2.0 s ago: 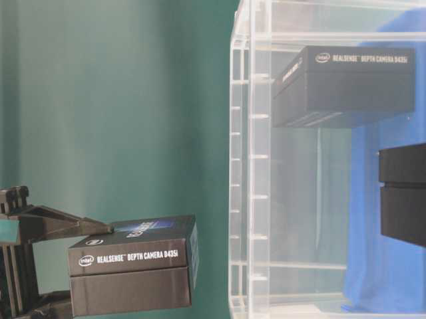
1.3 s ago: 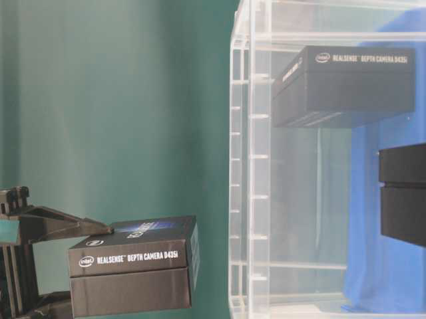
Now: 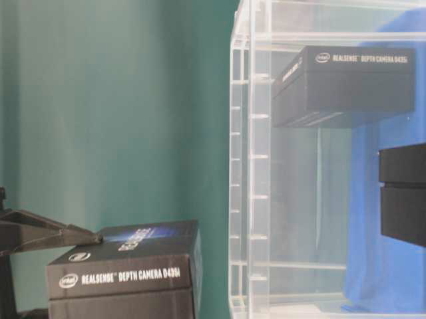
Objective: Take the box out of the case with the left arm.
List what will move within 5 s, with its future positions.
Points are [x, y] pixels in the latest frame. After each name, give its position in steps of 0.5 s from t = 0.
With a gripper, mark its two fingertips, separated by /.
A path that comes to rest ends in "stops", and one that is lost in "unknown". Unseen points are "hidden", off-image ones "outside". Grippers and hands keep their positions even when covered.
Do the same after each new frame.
black RealSense camera box: [125, 282] [131, 302] [147, 318] [190, 318] hidden hidden hidden hidden hidden hidden hidden
robot's left gripper: [102, 303]/[96, 245] outside/[73, 289] outside outside outside outside outside outside outside outside outside

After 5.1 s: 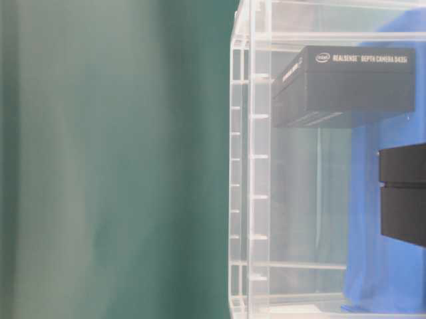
robot's left gripper: outside outside outside outside outside outside outside [146, 313]/[132, 235] [157, 197]/[141, 119] [202, 138]/[188, 58] [215, 135]/[204, 54]

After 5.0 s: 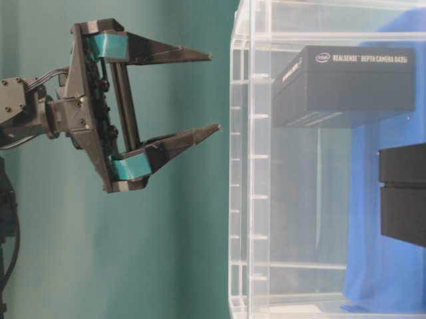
robot's left gripper: [215, 135]/[204, 54] [219, 131]/[207, 51] [218, 131]/[207, 52] [218, 131]/[206, 51] [223, 134]/[212, 54] [254, 136]/[246, 57] [288, 141]/[281, 66] [303, 139]/[296, 64] [304, 140]/[297, 64] [304, 120]/[297, 73] [304, 123]/[298, 76]

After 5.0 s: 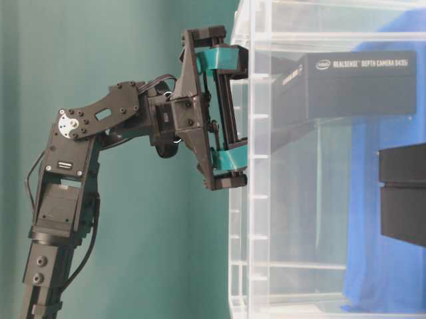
black RealSense camera box: [345, 90] [320, 90] [212, 92] [132, 99] [125, 102] [126, 102] [123, 98] [106, 77] [90, 56] [81, 46] [101, 38]
robot's left gripper: [304, 123]/[298, 76] [271, 125]/[266, 78] [166, 126]/[158, 77] [107, 141]/[96, 91] [106, 142]/[96, 92] [106, 142]/[96, 92] [106, 142]/[96, 92] [96, 132]/[84, 75] [58, 118]/[40, 39] [47, 116]/[27, 30] [77, 109]/[59, 24]

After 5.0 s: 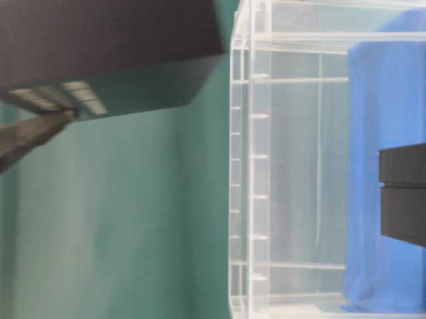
black RealSense camera box: [99, 38] [242, 38] [385, 38] [424, 53] [425, 49] stops
robot's left gripper: [76, 109]/[58, 24] [251, 72]/outside [404, 82]/outside outside/[425, 19] outside/[424, 8] outside [333, 111]/outside [212, 107]/outside [202, 132]/outside outside/[128, 201] outside

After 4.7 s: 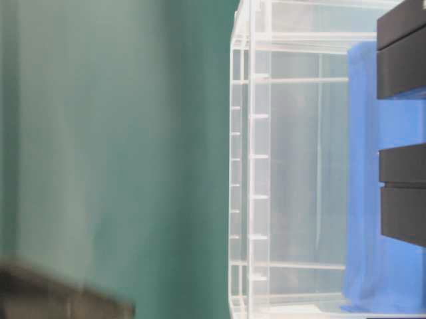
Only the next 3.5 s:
robot's left gripper: outside/[127, 304] outside outside outside outside outside stops

